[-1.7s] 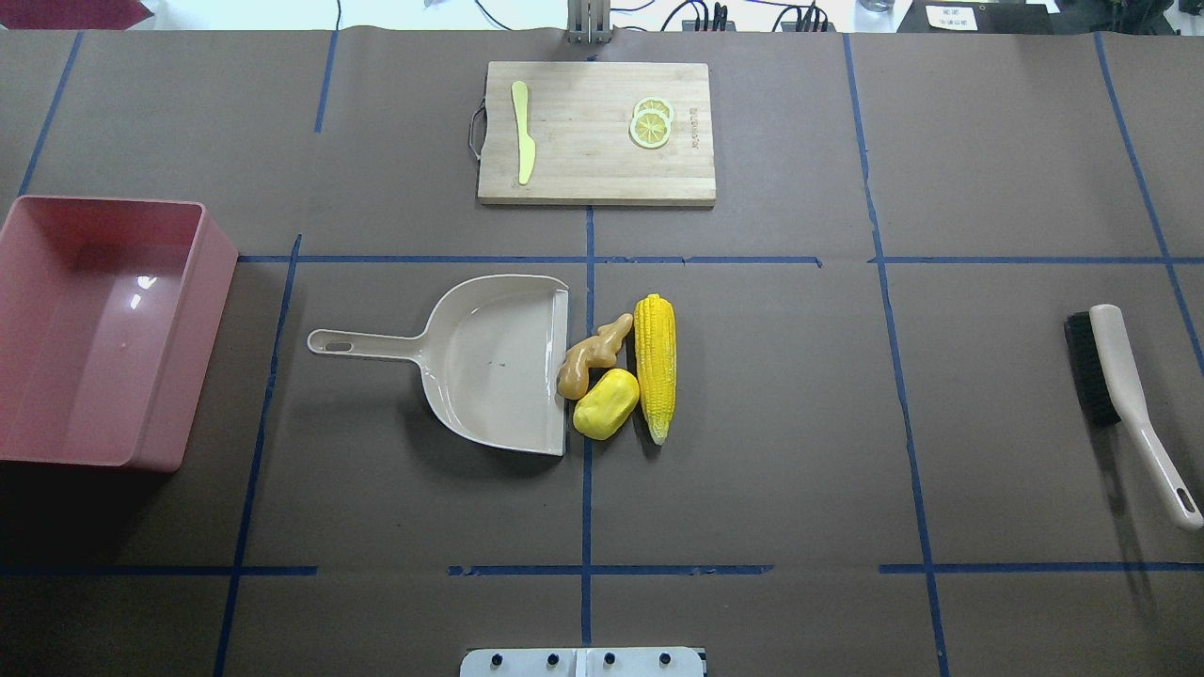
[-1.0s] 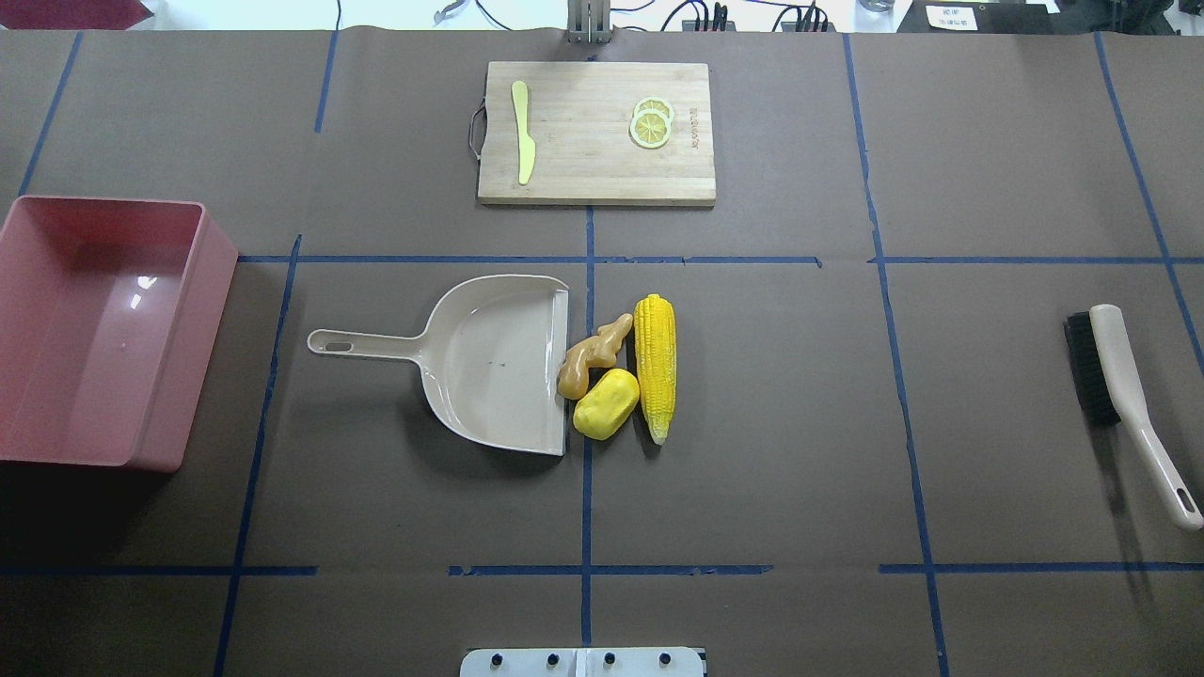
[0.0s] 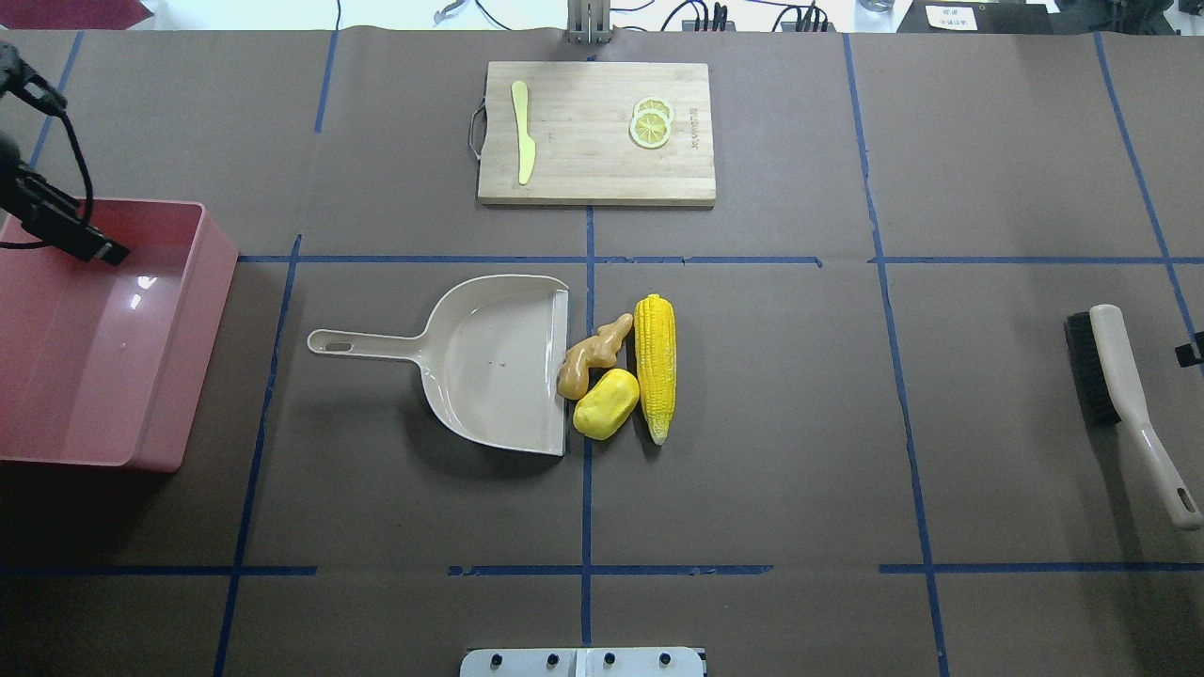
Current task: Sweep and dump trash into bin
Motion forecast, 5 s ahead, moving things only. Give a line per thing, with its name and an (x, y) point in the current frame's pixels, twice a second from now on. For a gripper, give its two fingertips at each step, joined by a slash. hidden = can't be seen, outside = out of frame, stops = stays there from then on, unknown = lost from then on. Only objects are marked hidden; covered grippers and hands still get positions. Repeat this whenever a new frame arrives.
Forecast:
beige hand brush with black bristles: (1123, 399) (1123, 399) (1123, 399) (1123, 399) (1080, 383) (1009, 359) (933, 353) (855, 348) (848, 352) (843, 357) (839, 363)
robot's left gripper: (76, 214)/(120, 257) (185, 233)/(222, 283) (215, 239)/(251, 291) (225, 239)/(262, 291) (267, 236)/(299, 291) (337, 282)/(355, 351) (348, 310)/(350, 377) (355, 317)/(354, 388) (369, 321)/(360, 392) (371, 317)/(363, 385) (373, 321)/(367, 378)
robot's right gripper: (1182, 357)/outside (1134, 414)/outside (1130, 451)/(1202, 446) (1127, 463)/(1183, 461) (1115, 461)/(1135, 459) (1025, 425)/(1043, 422) (903, 406)/(922, 404) (858, 415)/(878, 413) (853, 418)/(873, 416) (849, 423)/(869, 421) (845, 429)/(865, 427)

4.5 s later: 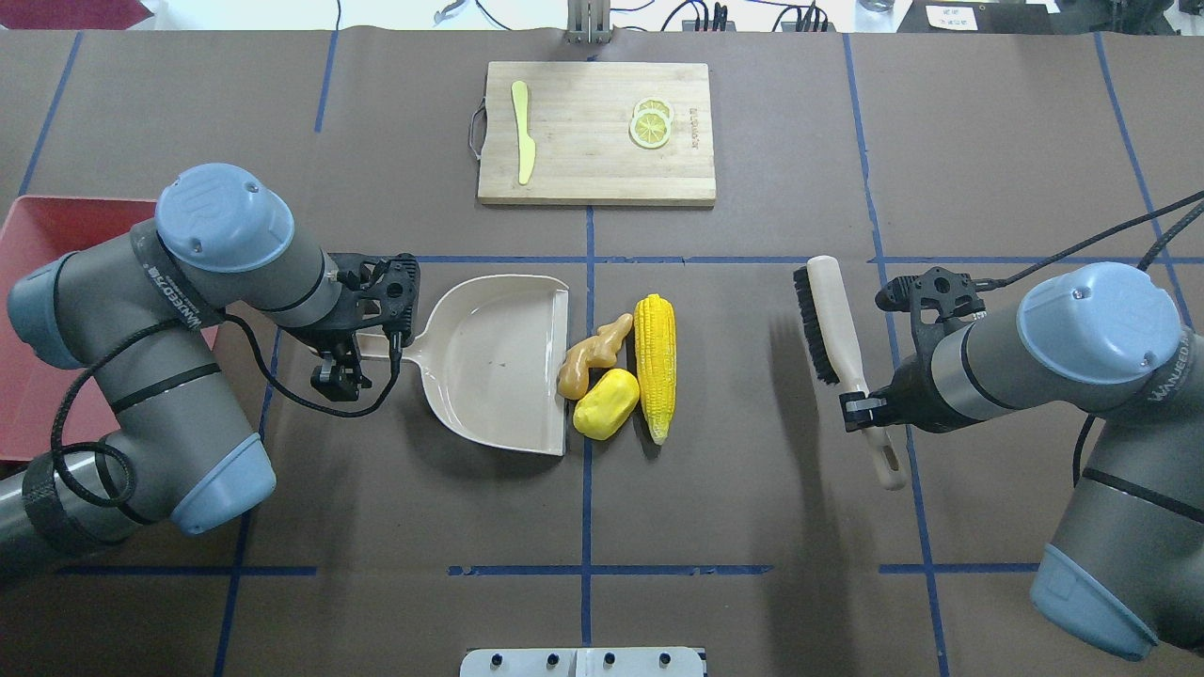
beige dustpan: (474, 361) (474, 361) (474, 358) (472, 351) (474, 345) (482, 344) (501, 345) (535, 346) (566, 344) (568, 342) (570, 335)
beige hand brush with black bristles: (843, 357) (839, 363) (833, 367) (808, 389) (773, 423) (744, 439) (712, 443) (673, 437) (651, 430) (634, 425) (650, 401)
yellow corn cob: (655, 365) (655, 365) (655, 365) (655, 365) (655, 365) (655, 365) (649, 359) (633, 345) (620, 330) (613, 325) (620, 317)
tan ginger root: (593, 354) (593, 354) (593, 354) (593, 354) (593, 354) (598, 349) (601, 337) (596, 313) (577, 312) stops
yellow potato: (606, 404) (606, 404) (606, 404) (606, 404) (606, 404) (606, 404) (593, 402) (558, 395) (557, 382) (555, 372) (560, 367)
robot's left gripper: (371, 317)/(363, 384) (373, 321)/(367, 378) (373, 338)/(369, 368) (372, 330)/(369, 355) (370, 317)/(366, 342) (381, 314)/(377, 338) (394, 318)/(390, 343) (427, 321)/(424, 347) (458, 326)/(456, 351) (463, 327)/(461, 352) (471, 325)/(470, 349)
robot's right gripper: (849, 423)/(869, 421) (845, 429)/(865, 427) (837, 433)/(857, 432) (809, 455)/(830, 454) (773, 490)/(794, 491) (747, 515)/(769, 515) (715, 512)/(737, 512) (671, 502)/(692, 502) (647, 498)/(668, 497) (628, 493)/(650, 493) (633, 477)/(654, 477)

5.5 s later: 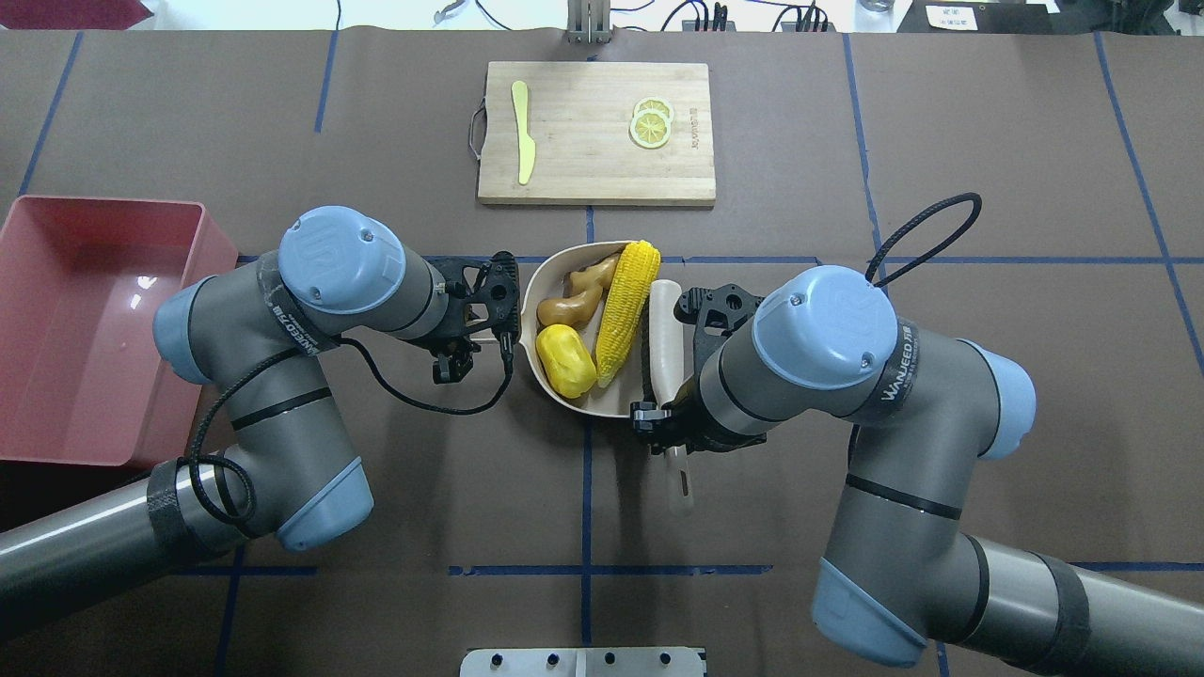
beige dustpan: (572, 327) (577, 314) (582, 300) (551, 270) (479, 218) (333, 185) (163, 187) (50, 199) (8, 216) (4, 207) (6, 184)
beige hand brush with black bristles: (666, 378) (714, 350) (762, 322) (816, 300) (876, 287) (898, 284) (917, 285) (947, 286) (972, 287) stops
yellow corn cob: (626, 308) (629, 293) (631, 277) (597, 245) (521, 192) (376, 158) (208, 164) (78, 184) (12, 203) (73, 275) (154, 348)
tan ginger root: (578, 295) (579, 281) (581, 267) (546, 237) (470, 189) (322, 157) (149, 162) hidden hidden hidden (52, 263)
yellow potato: (564, 361) (570, 348) (576, 336) (545, 308) (470, 262) (324, 227) (151, 232) hidden hidden hidden (15, 315)
robot's left gripper: (472, 324)/(473, 349) (475, 323)/(477, 348) (479, 319)/(482, 344) (460, 288)/(465, 312) (368, 248)/(375, 273) (194, 218)/(202, 244) outside outside outside outside outside
robot's right gripper: (658, 448)/(679, 449) (683, 435)/(705, 437) (725, 395)/(746, 398) (818, 357)/(840, 362) (870, 350)/(892, 354) (878, 349)/(901, 353) (903, 350)/(926, 353) (943, 351)/(966, 353) (967, 353)/(990, 355) stops

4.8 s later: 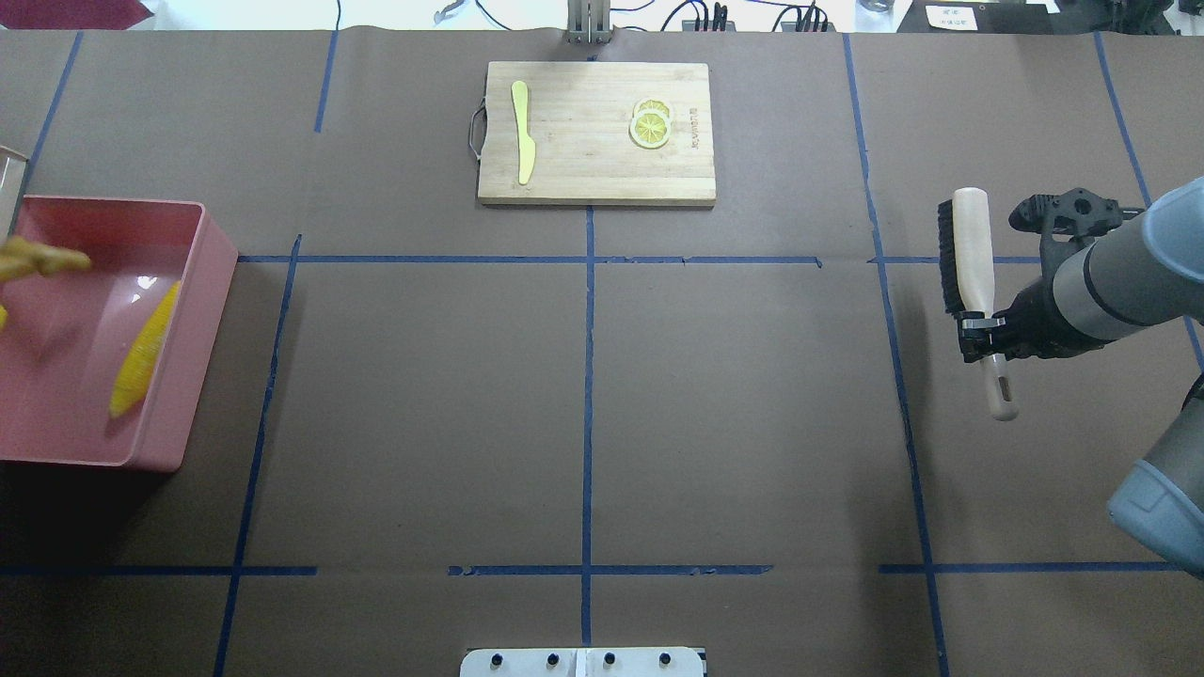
beige dustpan: (4, 192) (8, 173) (13, 153) (71, 140) (251, 211) (406, 302) (471, 350) (480, 359) stops
yellow corn cob: (147, 350) (163, 345) (179, 339) stops
tan ginger root: (38, 259) (72, 268) (106, 277) (124, 282) (124, 282) (124, 282) (124, 282) hidden hidden hidden hidden
yellow potato: (0, 316) (34, 314) (68, 313) (87, 312) (87, 312) (87, 312) hidden hidden hidden hidden (87, 312)
robot's left gripper: outside outside outside outside (128, 180)/(122, 209) (323, 279)/(316, 305) (367, 318)/(361, 344) (377, 332)/(373, 357) (374, 324)/(369, 352) (356, 292)/(345, 359) (204, 274)/(193, 352)

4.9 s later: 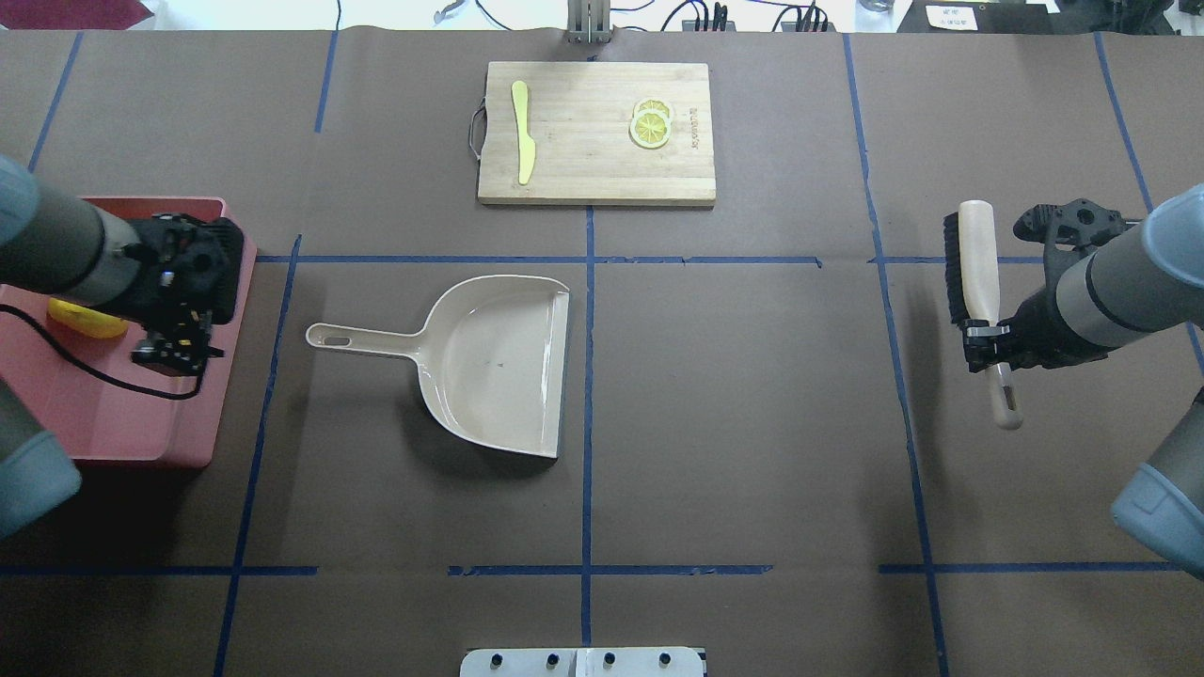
beige hand brush with black bristles: (980, 299) (1023, 339) (1081, 375) (1106, 397) stops
robot's left gripper: (236, 276)/(226, 353) (47, 226)/(38, 306) outside outside outside outside outside outside outside outside outside
robot's right gripper: (973, 364)/(996, 366) (1023, 404)/(1045, 406) (1086, 438)/(1108, 438) (1117, 459)/(1138, 460) (1110, 460)/(1142, 461) (1118, 433)/(1187, 442) (1188, 387)/outside outside outside outside outside

